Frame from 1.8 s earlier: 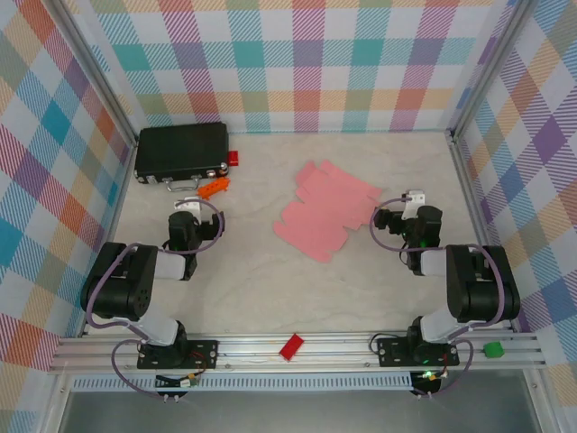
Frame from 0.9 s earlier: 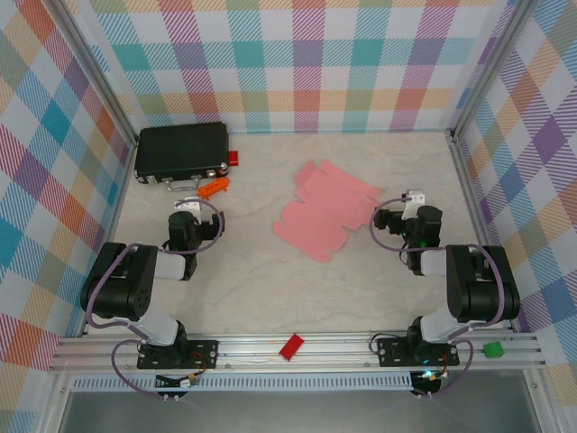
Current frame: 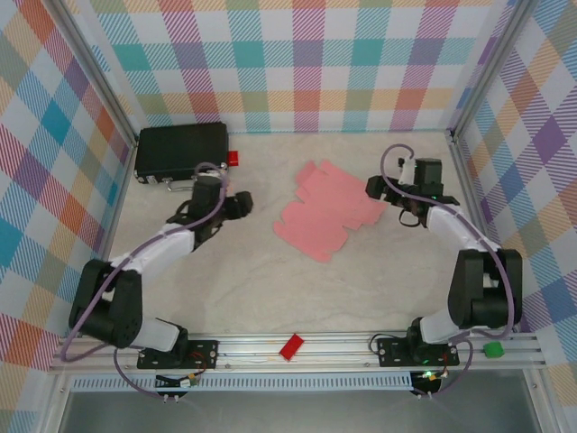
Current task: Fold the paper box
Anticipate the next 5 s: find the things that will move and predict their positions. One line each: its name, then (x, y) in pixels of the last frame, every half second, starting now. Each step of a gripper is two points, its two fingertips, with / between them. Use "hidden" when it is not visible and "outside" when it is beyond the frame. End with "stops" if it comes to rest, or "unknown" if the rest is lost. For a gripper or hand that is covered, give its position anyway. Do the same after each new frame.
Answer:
pink paper box blank: (327, 210) (327, 210) (326, 211) (315, 222) (307, 230) (307, 231) (306, 233) (300, 236) stops
robot's left gripper: (225, 202)/(246, 198) (295, 208)/(295, 208) (296, 217)/(296, 217) (290, 242)/(290, 242) (284, 251)/(284, 251) (289, 227)/(289, 227) (284, 234)/(285, 234) (277, 238)/(277, 238) (275, 214)/(278, 214) (260, 189)/(272, 187) (258, 190)/(271, 188)
robot's right gripper: (369, 186)/(392, 191) (345, 196)/(351, 198) (331, 205)/(335, 206) (314, 212)/(317, 213) (309, 216)/(314, 217) (315, 209)/(318, 209) (319, 228)/(322, 228) (313, 232)/(316, 233) (314, 218)/(318, 219) (307, 221)/(310, 222) (307, 225)/(310, 225)

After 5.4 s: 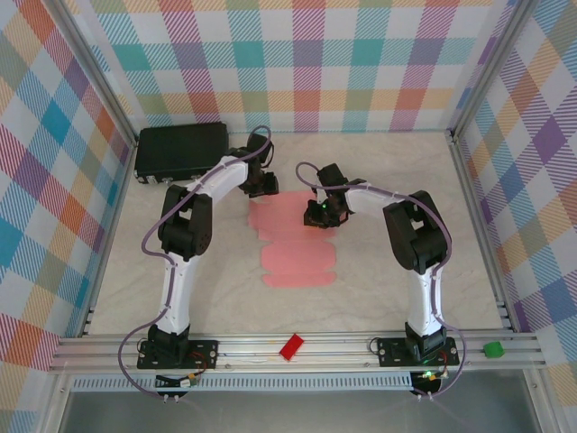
robot's left gripper: (261, 194)/(272, 193) (270, 195)/(280, 193) (270, 192)/(281, 190) (265, 185)/(270, 184) (280, 220)/(281, 220) (279, 228)/(279, 228) (279, 228)/(279, 228) (280, 227)/(280, 227) (269, 206)/(280, 204) (244, 234)/(258, 230) (248, 233)/(262, 229)
robot's right gripper: (306, 225)/(309, 225) (305, 225)/(308, 225) (305, 224)/(309, 225) (314, 199)/(322, 201) (327, 190)/(337, 193) (323, 194)/(331, 196) (316, 192)/(323, 194) (314, 189)/(322, 191) (322, 192)/(331, 193) (305, 224)/(311, 224) (305, 234)/(310, 235)

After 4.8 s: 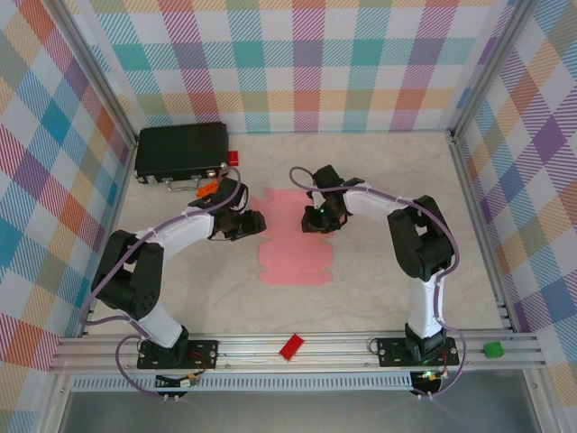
robot's left gripper: (248, 232)/(261, 227) (254, 236)/(266, 232) (262, 233)/(270, 229) (272, 230)/(279, 227) (269, 231)/(276, 228) (266, 232)/(273, 230) (266, 232)/(271, 231) stops
robot's right gripper: (305, 231)/(310, 232) (305, 235)/(310, 236) (304, 236)/(309, 237) (303, 236)/(308, 237) (303, 227)/(310, 228) (323, 229)/(333, 230) (327, 230)/(338, 232) (327, 233)/(338, 235) (324, 231)/(333, 233) (319, 229)/(327, 231) (309, 224)/(319, 226)

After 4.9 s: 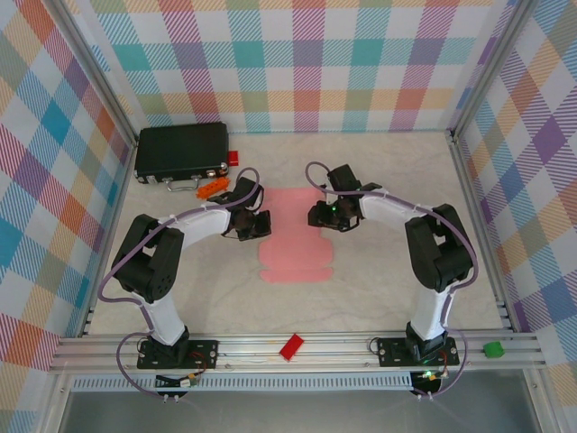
robot's left gripper: (267, 232)/(267, 232) (267, 232)/(268, 232) (263, 226)/(272, 225) (267, 227)/(274, 226) (273, 257)/(273, 257) (269, 257)/(269, 257) (262, 248)/(262, 248) (267, 234)/(269, 234) (272, 248)/(272, 248) stops
robot's right gripper: (311, 223)/(321, 225) (307, 227)/(317, 228) (315, 216)/(327, 218) (325, 194)/(335, 195) (306, 207)/(312, 207) (309, 218)/(313, 218) (317, 231)/(323, 232) (318, 203)/(329, 204) (331, 193)/(347, 193) (327, 199)/(341, 199) (325, 205)/(336, 205)

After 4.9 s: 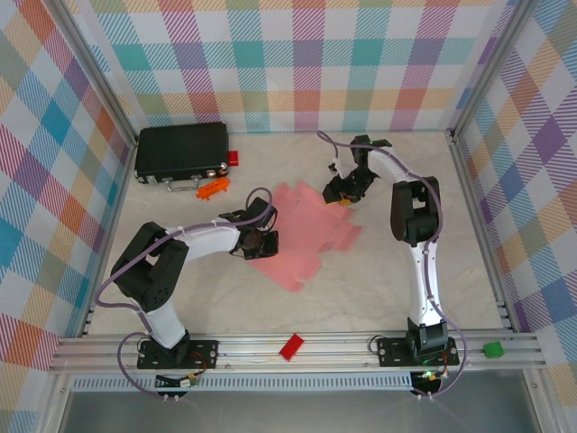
pink paper box blank: (302, 235) (302, 235) (302, 233) (302, 231) (306, 224) (306, 221) (305, 220) (304, 219) (302, 221) (300, 224) (299, 225)
robot's left gripper: (271, 251)/(271, 251) (271, 251)/(271, 251) (271, 251)/(271, 251) (273, 250)/(273, 250) (280, 243)/(281, 243) (286, 236)/(287, 236) (287, 236)/(287, 236) (289, 233)/(290, 233) (286, 236)/(288, 235) (274, 243)/(282, 241) (268, 250)/(276, 247)
robot's right gripper: (326, 204)/(336, 205) (326, 205)/(333, 205) (325, 200)/(328, 200) (324, 198)/(326, 197) (318, 190)/(320, 188) (314, 189)/(316, 187) stops

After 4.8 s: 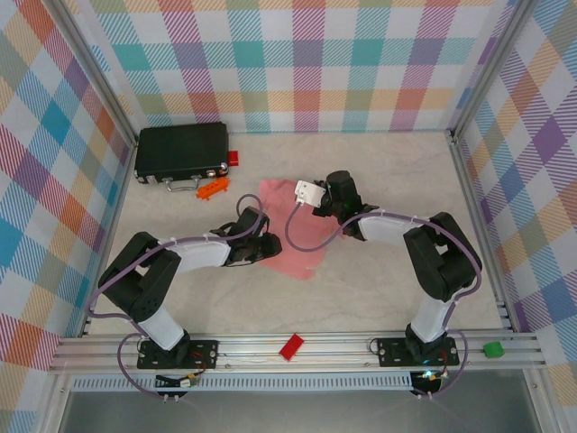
robot's left gripper: (269, 249)/(277, 247) (273, 247)/(276, 246) (282, 238)/(283, 238) (283, 237)/(283, 237) (281, 238)/(285, 237) (268, 230)/(282, 226) (239, 213)/(256, 208) (235, 204)/(251, 200) (249, 194)/(261, 192) (256, 194)/(263, 193) (245, 193)/(259, 192)

